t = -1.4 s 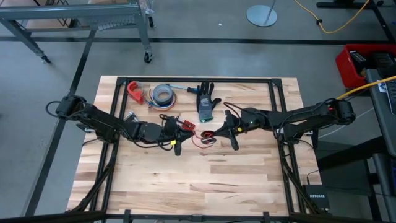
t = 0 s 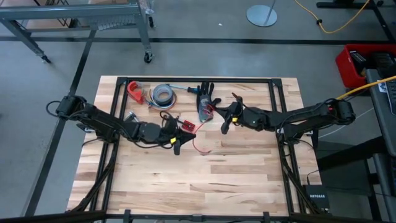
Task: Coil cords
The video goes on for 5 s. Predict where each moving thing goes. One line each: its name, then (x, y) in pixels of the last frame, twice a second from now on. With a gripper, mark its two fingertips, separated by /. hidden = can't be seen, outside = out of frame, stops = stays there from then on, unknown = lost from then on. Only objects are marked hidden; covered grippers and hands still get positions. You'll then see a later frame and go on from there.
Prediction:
black wire spool: (208, 111) (211, 114) (213, 116) (213, 115) (209, 109) (212, 111) (220, 117) (220, 105) (225, 95) (225, 91) (215, 110)
red wire: (198, 136) (197, 134) (196, 132) (194, 133) (190, 139) (190, 136) (193, 128) (197, 131) (197, 139) (200, 145) (197, 149)
robot's left gripper: (195, 139)/(195, 139) (194, 143)/(194, 143) (185, 132)/(185, 132) (192, 135)/(192, 135) (186, 145)/(186, 145) (173, 139)/(173, 139) (182, 134)/(182, 134) (186, 141)/(186, 141) (186, 157)/(186, 157) (185, 166)/(185, 166) (180, 159)/(180, 159)
robot's right gripper: (216, 107)/(216, 107) (215, 104)/(215, 104) (215, 122)/(215, 122) (223, 108)/(223, 108) (215, 102)/(215, 102) (214, 128)/(214, 128) (226, 118)/(226, 118) (229, 104)/(229, 104) (232, 95)/(232, 95) (233, 91)/(233, 91) (221, 109)/(221, 109)

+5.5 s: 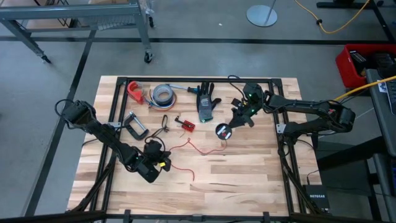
black wire spool: (223, 131) (228, 136) (231, 138) (231, 139) (232, 140) (230, 138) (228, 136) (226, 134) (221, 128) (220, 129) (223, 141)
red wire: (191, 153) (192, 157) (194, 159) (197, 160) (199, 161) (198, 162) (197, 162) (196, 162) (194, 161) stops
robot's left gripper: (171, 153)/(171, 153) (165, 154)/(165, 154) (164, 157)/(167, 159) (162, 168)/(165, 171) (175, 176)/(176, 178) (187, 162)/(188, 164) (192, 146)/(193, 147) (193, 144)/(193, 144) (195, 144)/(196, 145) (201, 129)/(202, 132) (201, 131)/(202, 134)
robot's right gripper: (227, 128)/(227, 128) (233, 134)/(233, 134) (233, 134)/(233, 134) (236, 137)/(236, 137) (235, 136)/(235, 136) (235, 136)/(235, 136) (230, 131)/(230, 131) (230, 130)/(230, 130) (224, 124)/(224, 124) (222, 125)/(222, 125) (224, 135)/(224, 135)

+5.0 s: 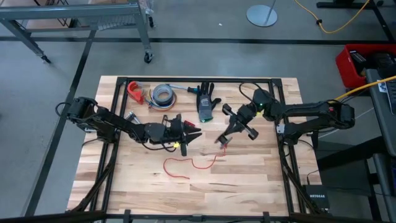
black wire spool: (223, 141) (218, 138) (213, 133) (211, 129) (211, 126) (211, 123) (211, 119) (211, 107) (212, 107) (213, 111) (214, 110)
red wire: (192, 161) (195, 180) (191, 178) (189, 176) (189, 173) (188, 171) (187, 168) (187, 160) (188, 158) stops
robot's right gripper: (224, 135)/(224, 135) (220, 131)/(220, 131) (216, 128)/(216, 128) (214, 125)/(214, 125) (214, 125)/(214, 125) (213, 122)/(213, 122) (215, 116)/(215, 116) (217, 101)/(217, 101) (217, 103)/(217, 103) stops

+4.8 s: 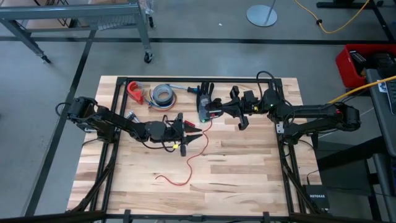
black wire spool: (214, 111) (214, 110) (214, 110) (212, 116) (213, 121) (216, 125) (218, 130) (219, 125) (220, 117) (220, 110) (215, 108)
red wire: (189, 157) (189, 157) (189, 157) (188, 157) (189, 154) (190, 151) (192, 148) (193, 142) (195, 135) (196, 129) (196, 128)
robot's left gripper: (202, 131)/(202, 135) (204, 130)/(205, 135) (206, 131)/(206, 133) (205, 132)/(205, 132) (200, 135)/(200, 135) (200, 130)/(200, 130) (204, 117)/(204, 117) (202, 113)/(202, 113) (200, 101)/(200, 101) (202, 97)/(202, 97) (204, 97)/(204, 97)
robot's right gripper: (218, 106)/(218, 106) (218, 105)/(218, 105) (218, 105)/(218, 105) (216, 113)/(216, 113) (218, 122)/(218, 122) (224, 129)/(224, 129) (224, 129)/(224, 129) (224, 118)/(225, 118) (226, 113)/(226, 113) (226, 109)/(226, 109) (222, 110)/(222, 110)

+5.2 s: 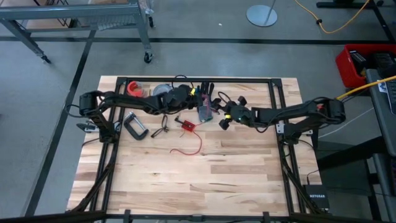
black wire spool: (214, 106) (207, 107) (207, 107) (206, 106) (207, 107) (206, 107) (205, 106) (202, 103) (196, 105) (199, 111) (203, 117)
red wire: (196, 128) (196, 130) (196, 133) (196, 135) (196, 133) (196, 134) (196, 135) (193, 136) (192, 138) stops
robot's left gripper: (205, 100)/(205, 100) (206, 103)/(206, 103) (207, 108)/(207, 108) (207, 114)/(207, 114) (205, 109)/(205, 109) (206, 111)/(206, 111) (206, 115)/(206, 115) (203, 122)/(203, 122) (199, 123)/(199, 123) (194, 122)/(194, 122) (193, 121)/(193, 121)
robot's right gripper: (222, 108)/(222, 108) (213, 112)/(213, 111) (211, 109)/(211, 109) (207, 109)/(207, 108) (209, 114)/(209, 114) (203, 114)/(203, 114) (203, 110)/(203, 110) (203, 106)/(203, 106) (200, 106)/(200, 106) (202, 110)/(202, 110) (212, 121)/(212, 121)

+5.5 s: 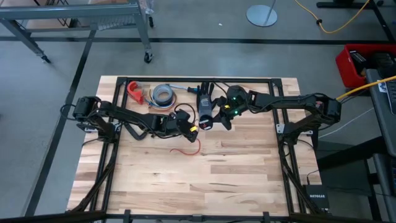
black wire spool: (206, 123) (207, 129) (210, 134) (213, 142) (211, 141) (210, 140) (209, 135) (209, 133) (209, 132) (208, 123) (206, 122)
red wire: (192, 142) (193, 144) (194, 146) (196, 153) (200, 162) (201, 158) (201, 156) (200, 155) (199, 153) (197, 150) (190, 152)
robot's left gripper: (192, 124)/(194, 125) (186, 131)/(187, 132) (186, 146)/(188, 150) (189, 143)/(192, 148) (190, 148)/(193, 153) (196, 149)/(199, 155) (203, 149)/(206, 155) (206, 147)/(208, 154) (206, 149)/(206, 149) (198, 149)/(198, 149) (193, 146)/(193, 146)
robot's right gripper: (212, 122)/(212, 122) (213, 128)/(213, 128) (215, 132)/(215, 132) (216, 139)/(216, 139) (214, 139)/(214, 139) (213, 137)/(213, 137) (211, 132)/(211, 132) (210, 130)/(210, 130) (211, 130)/(211, 129) (211, 120)/(211, 120) (210, 120)/(210, 120)

